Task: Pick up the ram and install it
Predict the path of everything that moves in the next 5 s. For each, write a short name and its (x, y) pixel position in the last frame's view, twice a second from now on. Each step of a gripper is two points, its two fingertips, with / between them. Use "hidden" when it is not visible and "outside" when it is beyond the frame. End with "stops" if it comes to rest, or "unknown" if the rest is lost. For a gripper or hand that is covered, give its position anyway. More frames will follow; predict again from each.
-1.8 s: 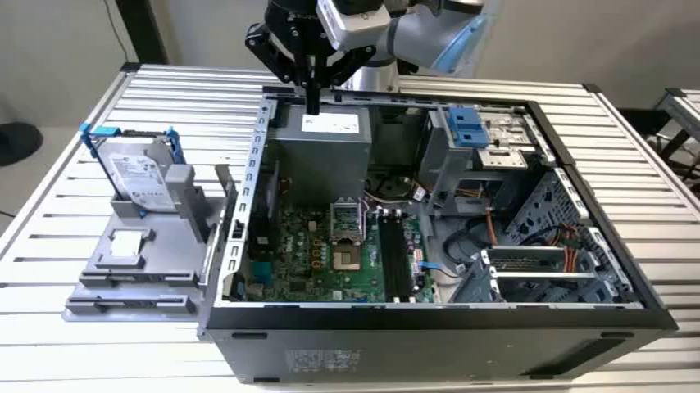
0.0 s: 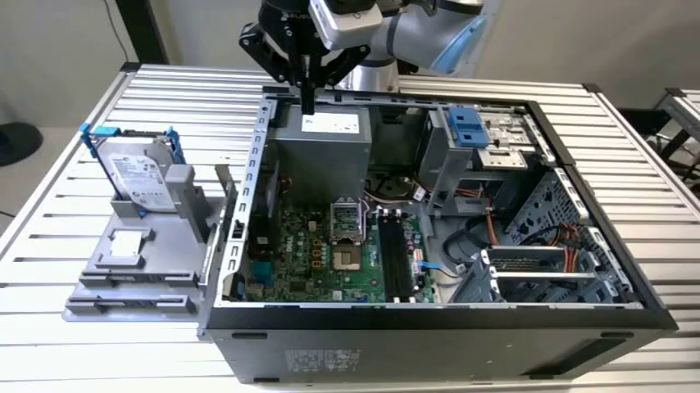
gripper: (309, 110)/(309, 110) (297, 110)/(297, 110) (284, 109)/(284, 109) (269, 109)/(269, 109) (253, 108)/(253, 108) (235, 107)/(235, 107) (215, 106)/(215, 106) (196, 105)/(196, 105) (176, 104)/(176, 104) (157, 104)/(157, 104) (137, 103)/(137, 103)

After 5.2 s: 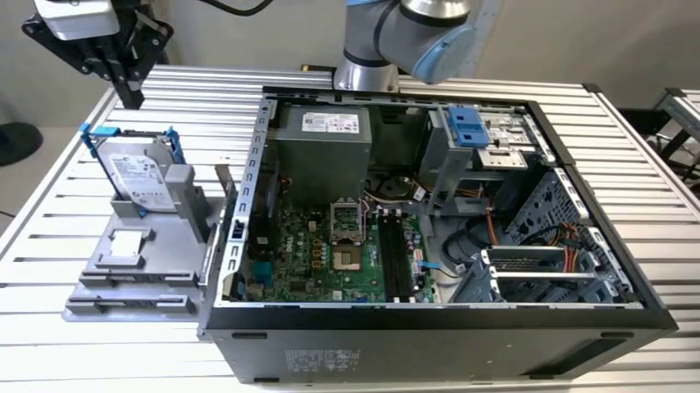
gripper: (129, 103)/(129, 103) (125, 102)/(125, 102) (120, 112)/(120, 112) (111, 125)/(111, 125) (99, 139)/(99, 139) (89, 154)/(89, 154) (81, 168)/(81, 168) (78, 173)/(78, 173) (76, 177)/(76, 177) (71, 184)/(71, 184) (69, 186)/(69, 186)

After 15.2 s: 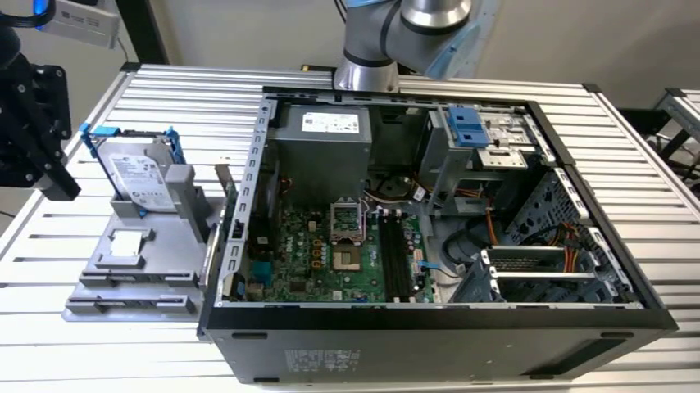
gripper: (69, 194)/(69, 194) (70, 192)/(70, 192) (70, 190)/(70, 190) (68, 190)/(68, 190) (65, 190)/(65, 190) (65, 190)/(65, 190) (65, 190)/(65, 190) (77, 146)/(35, 221) stops

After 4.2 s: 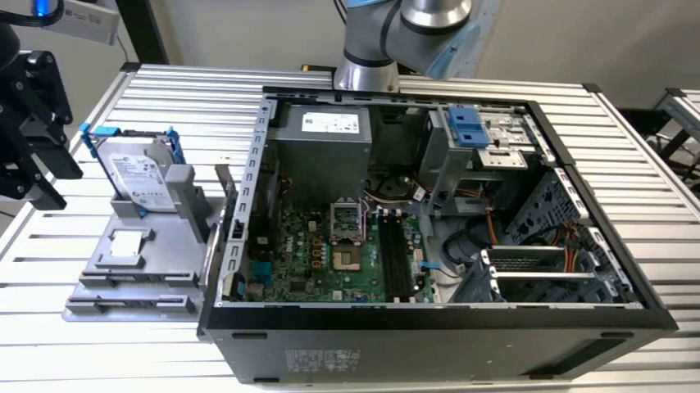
gripper: (76, 146)/(35, 221) (76, 146)/(35, 221) (76, 146)/(35, 221) (80, 152)/(41, 227) (84, 159)/(46, 233) (87, 163)/(45, 236) (91, 169)/(51, 242) (93, 174)/(54, 247) (96, 180)/(59, 252) (99, 185)/(63, 257) (102, 189)/(66, 261)

